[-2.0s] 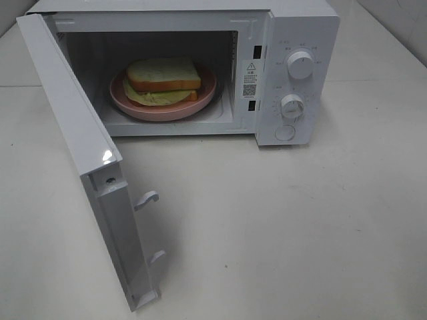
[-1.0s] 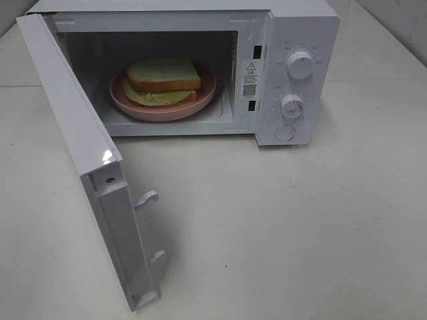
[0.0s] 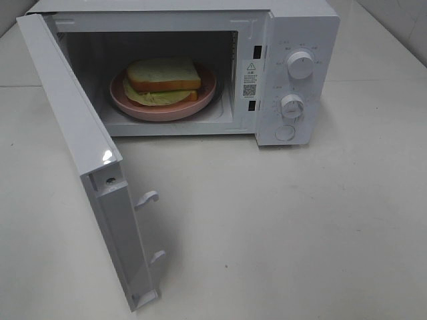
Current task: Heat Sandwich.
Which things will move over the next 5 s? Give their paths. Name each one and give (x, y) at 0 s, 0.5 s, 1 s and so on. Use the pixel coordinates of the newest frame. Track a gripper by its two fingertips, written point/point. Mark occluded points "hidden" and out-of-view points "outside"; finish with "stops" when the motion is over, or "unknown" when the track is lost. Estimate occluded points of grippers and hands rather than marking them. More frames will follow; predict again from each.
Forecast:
white microwave door: (87, 153) (87, 153) (87, 153) (87, 153) (87, 153) (87, 153) (87, 153) (87, 153) (87, 153) (104, 143) (132, 127)

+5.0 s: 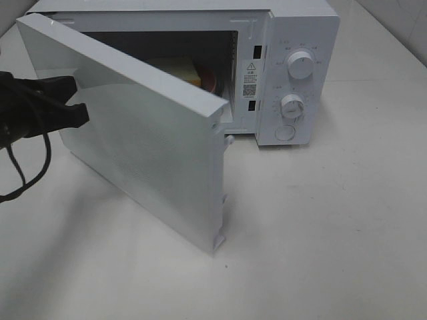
white microwave door: (132, 127) (155, 90) (155, 87) (155, 85) (155, 82) stops
left gripper: (70, 81)/(75, 86) (126, 69)/(131, 74) (170, 53)/(175, 57) (210, 53)/(216, 56) (241, 51)/(246, 54) (249, 50)/(254, 53) (246, 50)/(251, 53) (233, 51)/(239, 55) (204, 73)/(210, 78) (199, 102)/(211, 107) outside

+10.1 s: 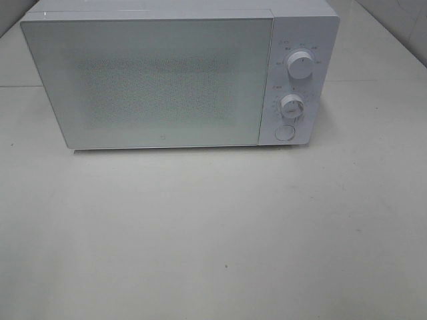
right gripper: outside outside outside outside (403, 60)/(412, 55) (388, 71)/(399, 68) (364, 94)/(378, 93) (340, 116)/(357, 119) (319, 132)/(340, 136) (305, 121)/(329, 124) (286, 111)/(312, 112)

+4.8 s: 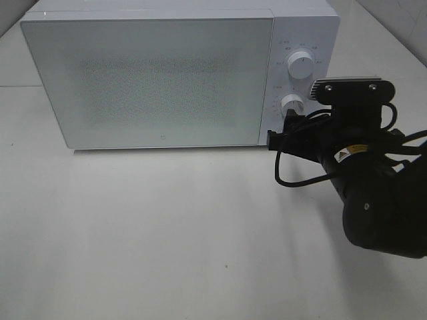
right gripper: (290, 113)/(316, 115) (279, 106)/(307, 108) (277, 103)/(305, 105) (275, 102)/(305, 103) (276, 105)/(303, 105) (280, 105)/(302, 105) (280, 104)/(302, 106) (281, 102)/(302, 108) (284, 98)/(299, 113) (288, 96)/(295, 115) (291, 95)/(292, 117)

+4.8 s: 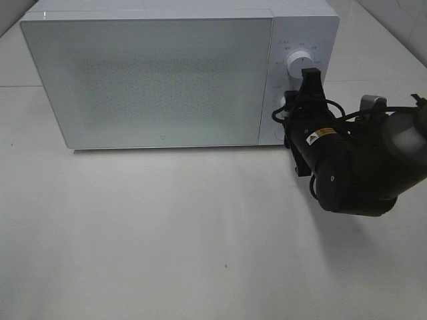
right gripper: (291, 95)/(293, 117) (292, 95)/(292, 117) (293, 95)/(291, 117) (290, 97)/(285, 119) (283, 100)/(277, 124) (276, 103)/(268, 129) (279, 162)/(287, 154) (336, 205)/(362, 176) outside outside outside

